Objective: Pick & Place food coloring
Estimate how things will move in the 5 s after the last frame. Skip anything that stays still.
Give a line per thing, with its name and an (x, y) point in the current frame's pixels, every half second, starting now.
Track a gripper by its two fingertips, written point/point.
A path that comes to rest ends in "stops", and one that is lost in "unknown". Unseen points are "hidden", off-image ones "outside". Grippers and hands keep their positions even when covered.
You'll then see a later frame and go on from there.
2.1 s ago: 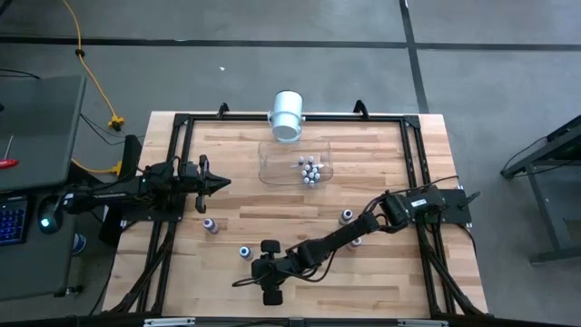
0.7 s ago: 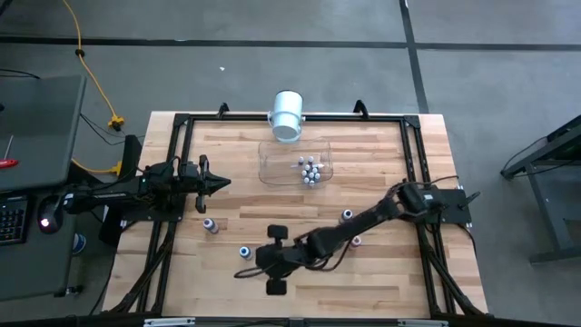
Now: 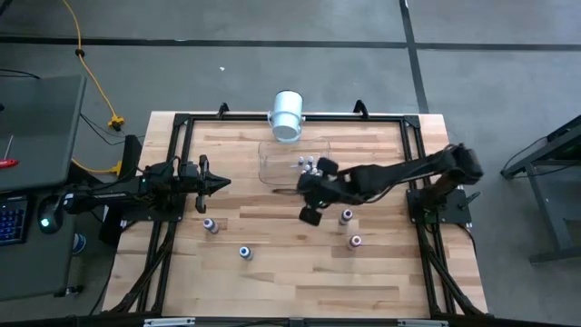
robot's right gripper: (300, 193)/(301, 190) (304, 168)/(306, 165) (295, 153)/(296, 151) (286, 152)/(287, 151) (288, 152)/(290, 151) (290, 162)/(291, 160) (291, 167)/(293, 165) (291, 165)/(293, 164) (292, 166)/(294, 164) (292, 166)/(295, 164) (291, 171)/(294, 168)

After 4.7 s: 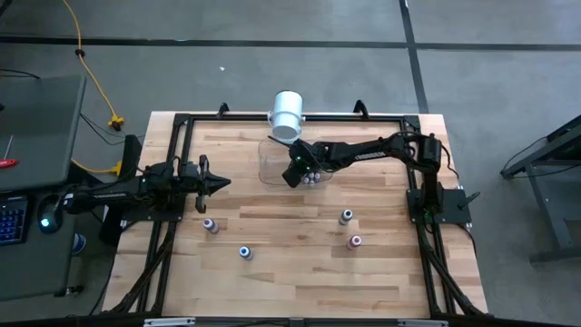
robot's right gripper: (292, 167)/(295, 165) (290, 174)/(293, 171) (290, 175)/(295, 168) (287, 172)/(293, 165) (314, 182)/(320, 173) (348, 201)/(355, 191) (341, 210)/(349, 202) (347, 209)/(355, 201) (344, 213)/(353, 207) (345, 217)/(355, 212) (341, 217)/(351, 212)

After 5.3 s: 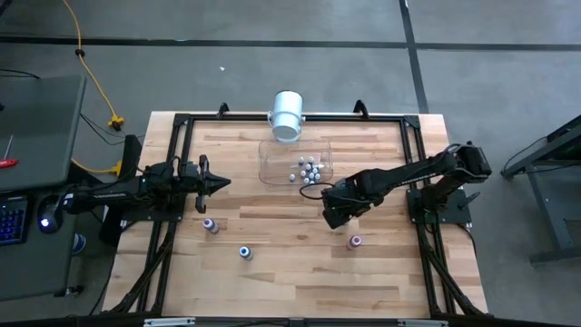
robot's right gripper: (343, 217)/(352, 212) (346, 216)/(352, 213) (345, 214)/(351, 211) (343, 213)/(349, 210) (334, 205)/(339, 201) (314, 170)/(318, 166) (284, 158)/(288, 153) (296, 158)/(299, 153) (300, 160)/(304, 156) stops

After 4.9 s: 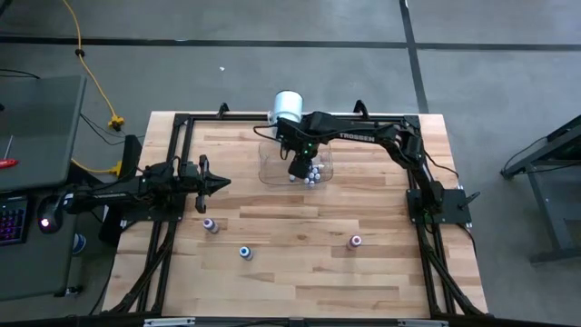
robot's right gripper: (302, 162)/(305, 157) (302, 164)/(304, 157) (301, 164)/(303, 157) (302, 157)/(305, 150) (318, 164)/(323, 157) (341, 197)/(346, 190) (356, 217)/(357, 209) (359, 238)/(359, 224) (358, 246)/(358, 227) (355, 250)/(357, 231) (355, 252)/(357, 233)

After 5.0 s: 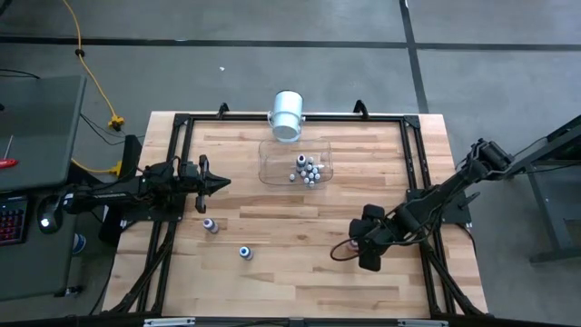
pink food coloring bottle: (354, 243) (354, 243) (354, 243) (354, 243) (352, 241) (345, 234) (330, 214) (317, 177) hidden hidden hidden
robot's right gripper: (355, 252)/(357, 233) (354, 247)/(356, 233) (354, 248)/(356, 235) (355, 247)/(356, 238) (353, 243)/(354, 236) (344, 239)/(345, 233) (328, 219)/(331, 213) (316, 184)/(320, 179) (312, 153)/(318, 149) (320, 147)/(325, 144) (317, 146)/(323, 144)

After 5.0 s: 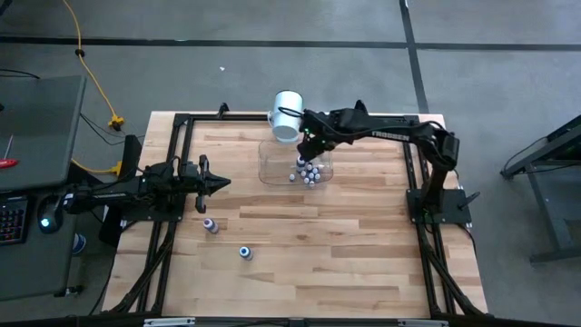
robot's right gripper: (317, 146)/(323, 144) (317, 146)/(322, 143) (313, 151)/(319, 149) (314, 152)/(320, 150) (312, 151)/(322, 146) (313, 146)/(322, 140) (308, 185)/(313, 174) (326, 194)/(331, 183) (361, 185)/(363, 176) (369, 178)/(371, 170) (370, 183)/(370, 181)

